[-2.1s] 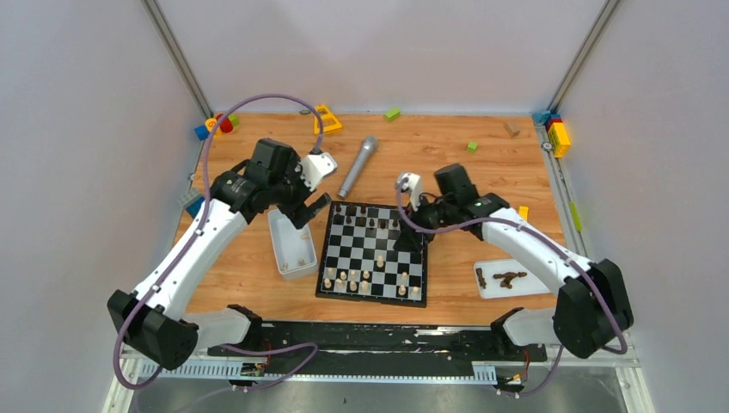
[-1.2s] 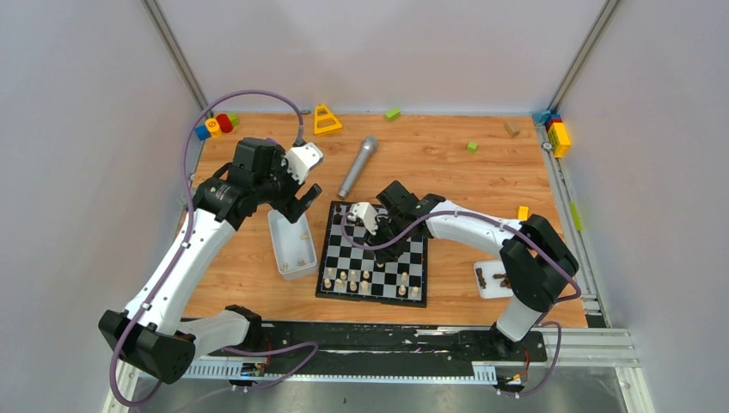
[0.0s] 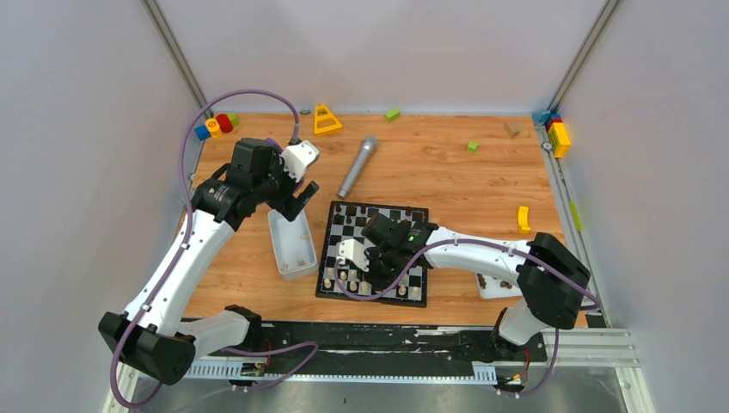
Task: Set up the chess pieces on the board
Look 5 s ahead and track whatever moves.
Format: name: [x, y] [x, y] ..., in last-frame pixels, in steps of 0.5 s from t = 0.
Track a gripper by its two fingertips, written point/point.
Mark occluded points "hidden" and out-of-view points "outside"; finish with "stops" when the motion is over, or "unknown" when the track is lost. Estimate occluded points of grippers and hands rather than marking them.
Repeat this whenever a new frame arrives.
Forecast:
robot's left gripper: [279, 178]/[304, 202] [278, 178]/[303, 202] [275, 193]/[298, 218] [287, 224]/[298, 251] [298, 223]/[304, 246] [302, 228]/[304, 237] [295, 229]/[295, 230] [327, 210]/[327, 210] [355, 218]/[356, 219] [361, 218]/[361, 219] [357, 205]/[362, 229]
robot's right gripper: [376, 289]/[377, 285] [376, 291]/[376, 286] [376, 285]/[377, 264] [390, 247]/[396, 228] [392, 251]/[398, 234] [393, 251]/[398, 235] [392, 252]/[398, 236] [390, 216]/[398, 203] [373, 213]/[376, 206] [364, 218]/[366, 214] [366, 216]/[367, 215]

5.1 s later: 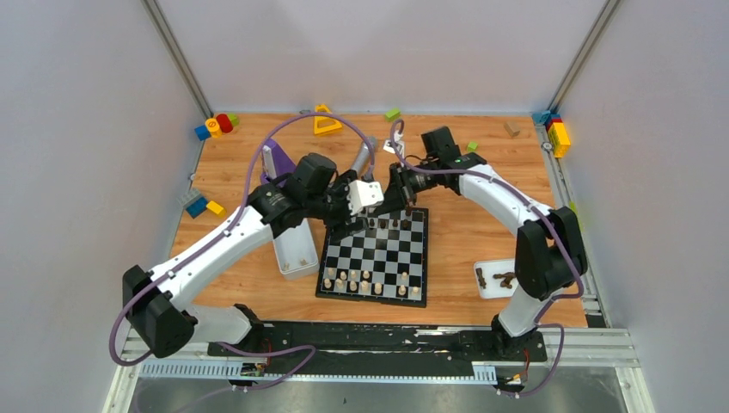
robot's left gripper: [352, 199]/[359, 229] [368, 185]/[372, 211] [379, 186]/[379, 208] [385, 188]/[385, 207] [386, 191]/[386, 204] [386, 198]/[386, 201] [380, 205]/[380, 207] [378, 238]/[378, 240] [382, 268]/[381, 270] [377, 272]/[377, 274] [377, 275]/[376, 278]
robot's right gripper: [375, 212]/[375, 211] [388, 200]/[388, 198] [388, 200]/[388, 199] [388, 200]/[387, 198] [387, 199]/[387, 197] [387, 199]/[387, 198] [390, 201]/[389, 195] [446, 185]/[450, 179] [468, 185]/[473, 179] stops

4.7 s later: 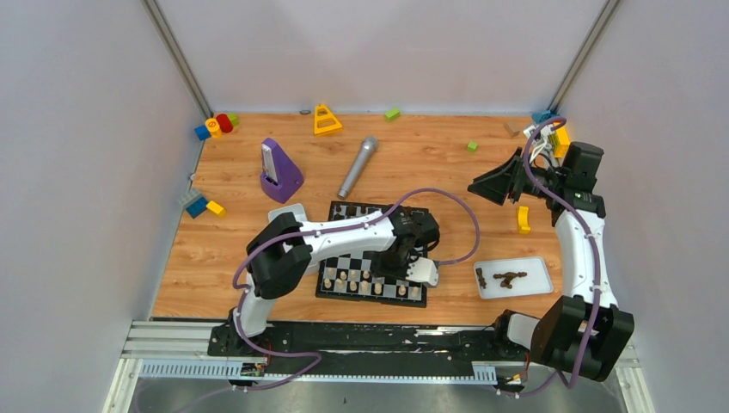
robot's left gripper: [377, 275]/[376, 277] [377, 274]/[375, 280] [378, 272]/[376, 279] [378, 276]/[377, 278] [381, 276]/[380, 279] [382, 273]/[381, 278] [380, 275]/[380, 277] [379, 274]/[378, 280] [379, 261]/[377, 271] [312, 204]/[322, 232] [260, 216]/[283, 233]

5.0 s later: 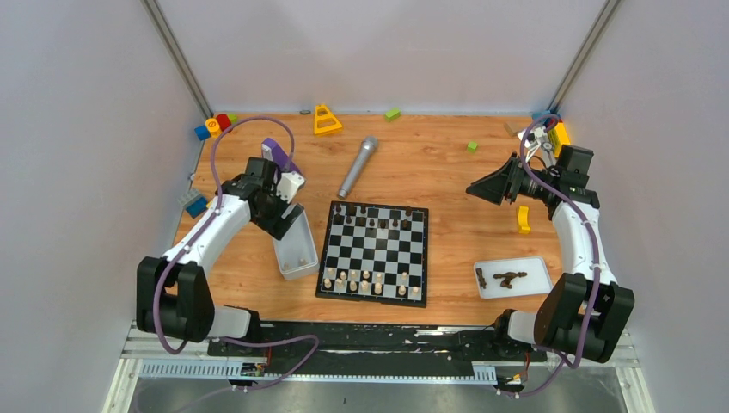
white rectangular bin: [293, 242] [293, 244] [284, 258] stops
light wooden chess piece: [301, 262] [298, 266] [277, 280] [275, 281] [275, 282] hidden hidden hidden hidden hidden hidden
robot's left gripper: [260, 218]/[283, 234] [268, 236]/[278, 244] [269, 244]/[273, 248] [269, 224]/[279, 239] [276, 245]/[283, 263] [271, 260]/[277, 277] [271, 265]/[277, 283] [272, 274]/[275, 285] [272, 270]/[273, 272] [275, 244]/[276, 245] [330, 236]/[330, 238]

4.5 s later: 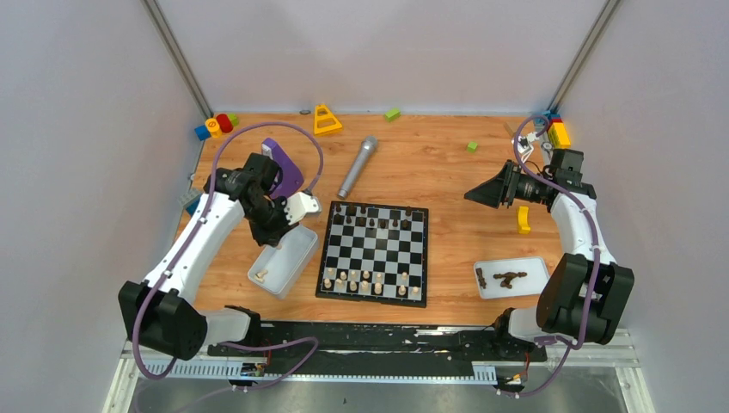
robot's left gripper: [276, 243]/[277, 245] [333, 237]/[333, 238] [389, 259]/[389, 261] [394, 276]/[394, 277] [395, 285]/[394, 287] [391, 287]/[391, 289] [392, 284]/[390, 291] [394, 278]/[390, 292] [347, 211]/[353, 237] [253, 228]/[274, 245] [264, 239]/[271, 247]
robot's right gripper: [465, 194]/[469, 191] [467, 191]/[472, 188] [476, 187]/[483, 186] stops

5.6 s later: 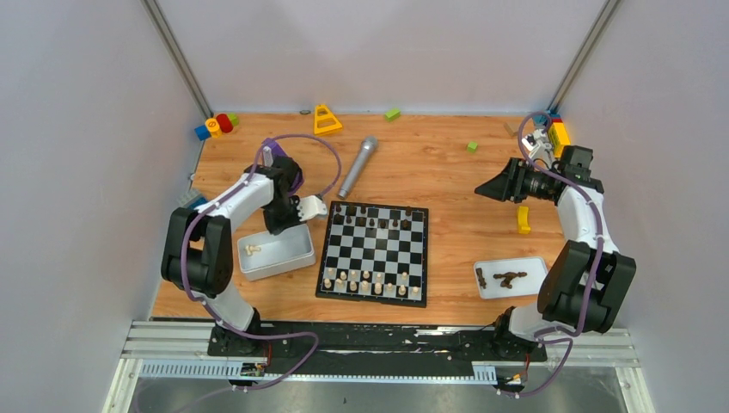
robot's left gripper: [278, 234]/[278, 234] [288, 222]/[286, 236] [243, 200]/[262, 224] [242, 237]/[257, 247] [251, 218]/[251, 218] [277, 209]/[277, 209] [280, 209]/[281, 216] [270, 205]/[282, 222] [278, 227]/[290, 242] [284, 226]/[294, 240] [285, 222]/[294, 237]

